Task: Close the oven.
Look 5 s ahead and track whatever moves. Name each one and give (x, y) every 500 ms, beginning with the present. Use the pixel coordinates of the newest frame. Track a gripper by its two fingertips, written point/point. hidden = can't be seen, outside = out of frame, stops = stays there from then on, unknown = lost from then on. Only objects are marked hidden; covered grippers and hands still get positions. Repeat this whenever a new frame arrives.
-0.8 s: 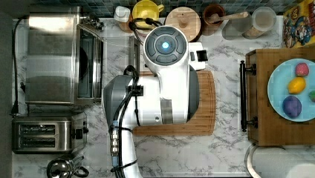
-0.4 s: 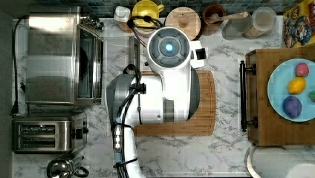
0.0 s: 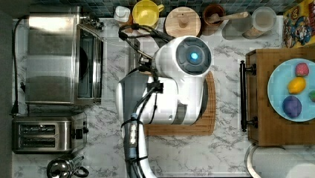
glass toaster oven door: (120, 70) (120, 70) (120, 70) (120, 70) (120, 70) (120, 70) (120, 70) (120, 70) (118, 70) (116, 69) (113, 68)
gripper: (159, 67)/(155, 65) (163, 68)/(159, 68) (161, 73)/(158, 73) (154, 72)/(151, 71) (153, 74)/(150, 74) (149, 72)/(147, 71) (147, 70)/(145, 70) (142, 74)/(139, 74) (141, 72)/(138, 71) (140, 71)/(137, 71) (134, 70)/(131, 69)

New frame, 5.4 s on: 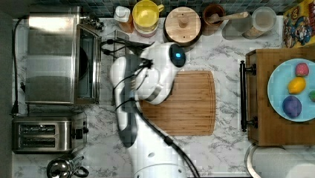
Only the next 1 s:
glass toaster oven door: (111, 68) (101, 67) (91, 67)
gripper: (124, 67)/(120, 66) (103, 65)/(98, 65) (78, 66)/(74, 66)

